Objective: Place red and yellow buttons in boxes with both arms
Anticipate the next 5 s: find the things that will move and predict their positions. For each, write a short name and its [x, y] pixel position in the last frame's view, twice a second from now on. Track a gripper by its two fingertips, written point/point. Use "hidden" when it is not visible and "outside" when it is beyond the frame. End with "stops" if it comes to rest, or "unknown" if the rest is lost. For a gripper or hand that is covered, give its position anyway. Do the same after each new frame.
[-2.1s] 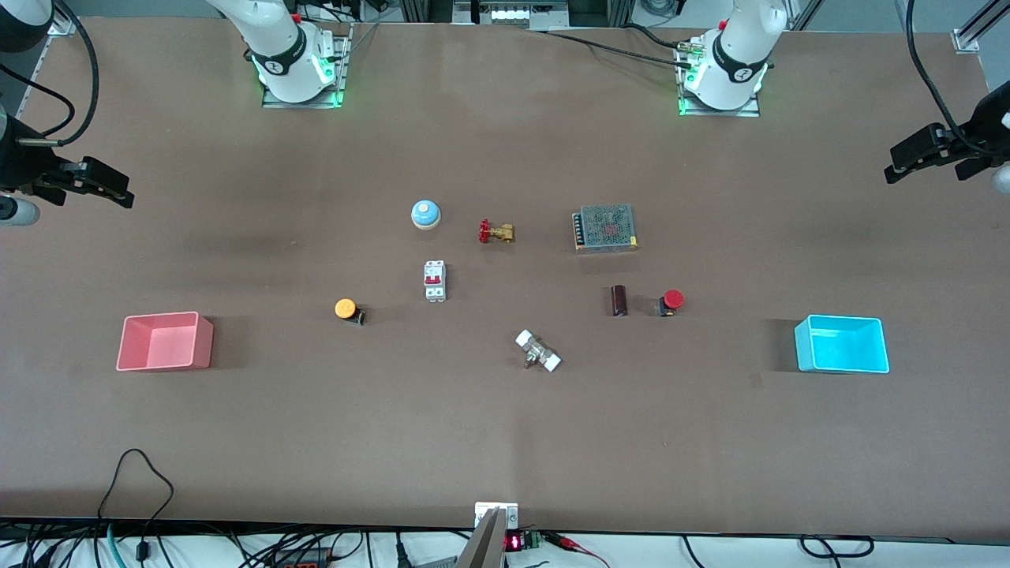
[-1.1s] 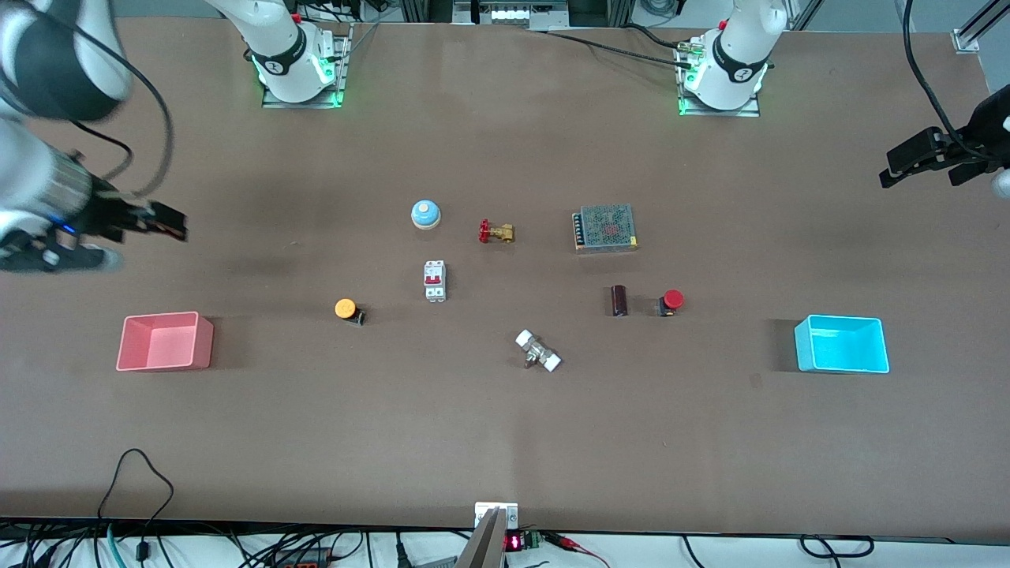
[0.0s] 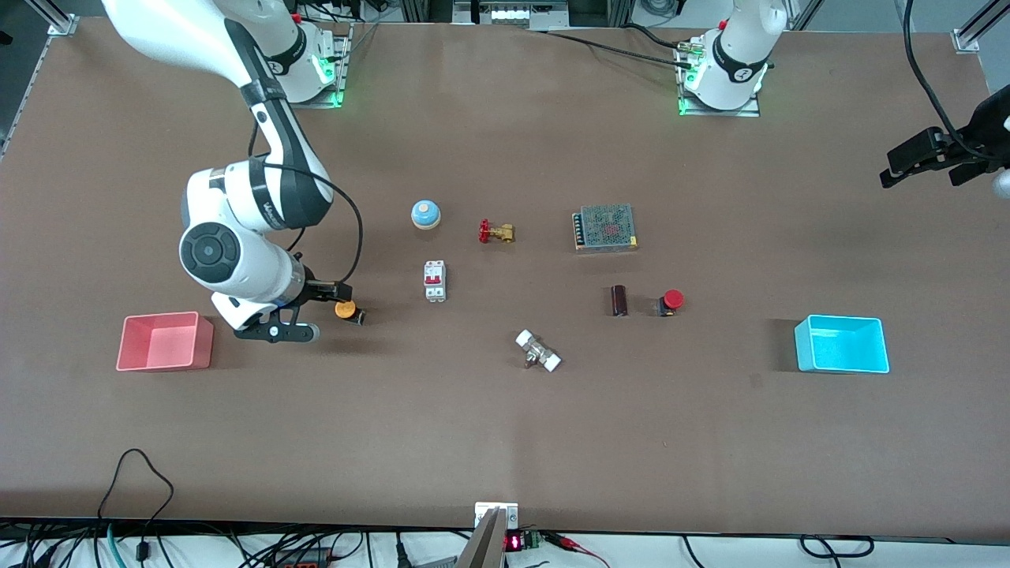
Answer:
yellow push button: [349, 311] [349, 311] [349, 311] [349, 311] [349, 311] [349, 311] [324, 317] [226, 334] [140, 330] [143, 337] [150, 338]
red push button: [671, 301] [671, 301] [671, 301] [671, 301] [671, 301] [671, 301] [671, 301] [671, 301] [679, 306] [745, 326] [825, 340]
robot's left gripper: [885, 182]/[949, 180] [885, 181]/[950, 180] [882, 183]/[946, 182] [777, 265]/[831, 267] [678, 302]/[724, 300] [649, 296]/[690, 295] [644, 300]/[684, 299] [653, 310]/[683, 308] [660, 312]/[675, 311] [738, 338]/[755, 338] [817, 348]/[835, 348]
robot's right gripper: [295, 295]/[341, 298] [316, 297]/[360, 300] [322, 305]/[364, 307] [323, 308]/[364, 311] [330, 308]/[360, 311] [337, 309]/[356, 311] [331, 320]/[349, 322] [205, 334]/[226, 338] [131, 332]/[152, 333] [130, 340]/[151, 340] [142, 339]/[162, 339]

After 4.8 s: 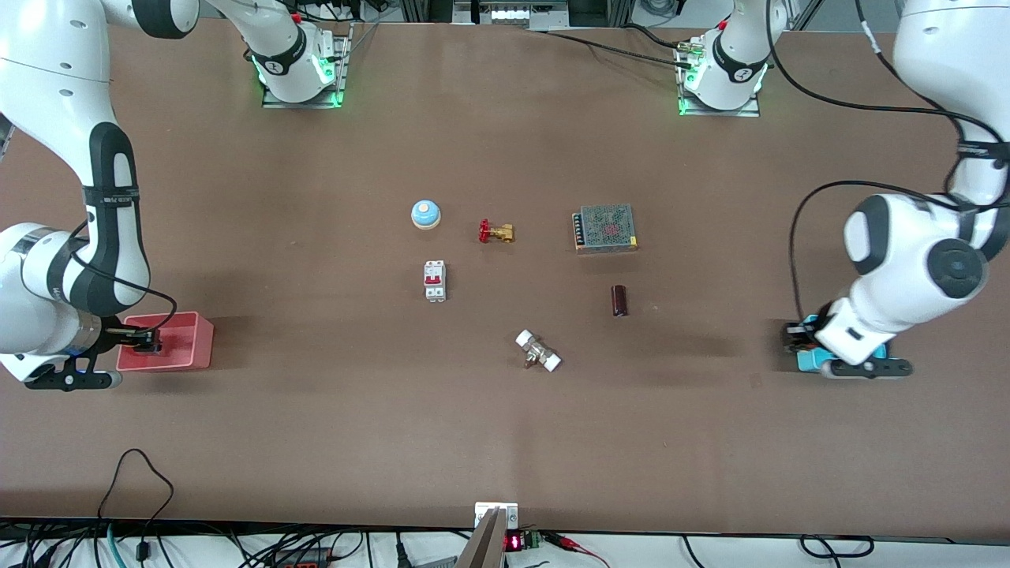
red push button: [803, 336] [847, 345] [847, 347] stops
robot's left gripper: [791, 346]/[809, 346] [835, 352]/[852, 353] [832, 354]/[848, 356] [825, 354]/[842, 356] [819, 352]/[857, 358] [850, 345]/[895, 352] [886, 326]/[936, 332] [847, 276]/[903, 280] [872, 240]/[936, 242] [899, 216]/[966, 217] [912, 188]/[980, 188]
robot's right gripper: [135, 339]/[155, 339] [151, 338]/[170, 339] [154, 338]/[173, 339] [161, 338]/[180, 339] [141, 343]/[181, 344] [110, 334]/[157, 335] [151, 307]/[202, 306] [92, 261]/[150, 261] [53, 249]/[116, 250] [55, 225]/[116, 227] [53, 212]/[114, 214]

